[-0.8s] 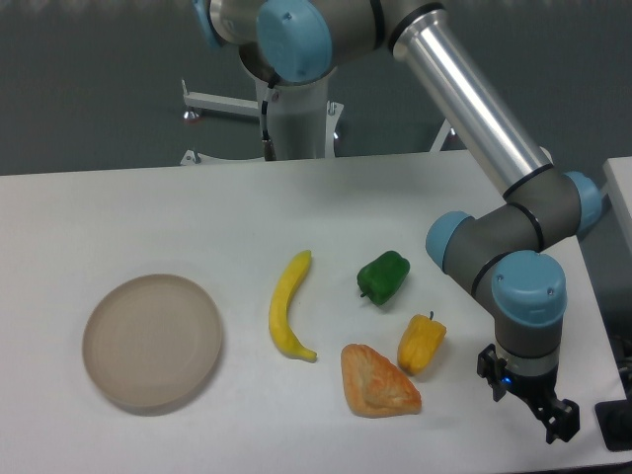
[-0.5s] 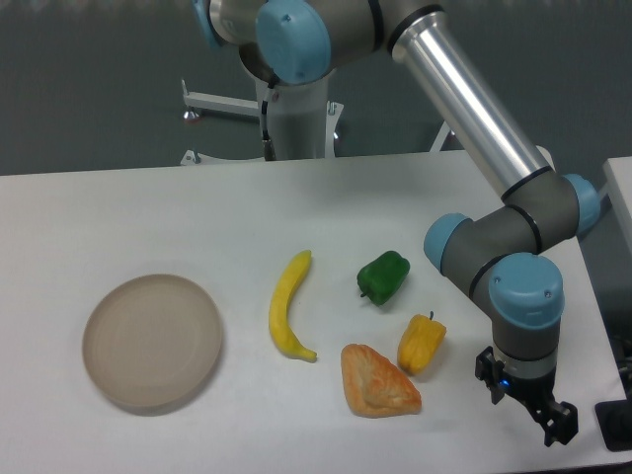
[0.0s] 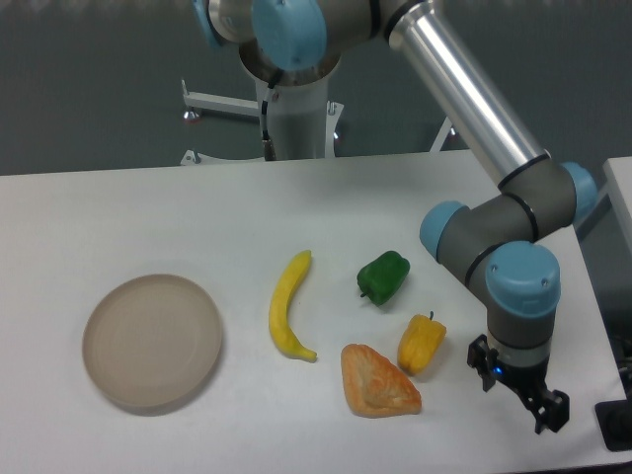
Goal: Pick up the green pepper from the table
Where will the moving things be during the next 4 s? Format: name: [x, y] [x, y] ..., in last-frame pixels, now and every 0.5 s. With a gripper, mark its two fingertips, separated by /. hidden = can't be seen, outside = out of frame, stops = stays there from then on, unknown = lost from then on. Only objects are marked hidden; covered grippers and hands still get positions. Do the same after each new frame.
green pepper: [383, 277] [383, 277] [383, 277] [383, 277] [383, 277] [383, 277] [386, 278] [412, 286] [456, 300]
gripper: [542, 430]/[493, 391] [527, 364]/[479, 327] [487, 304]/[441, 273] [440, 280]/[395, 253] [417, 274]/[374, 246] [404, 274]/[363, 246] [395, 275]/[379, 264] [422, 281]/[410, 273] [473, 297]/[460, 288]

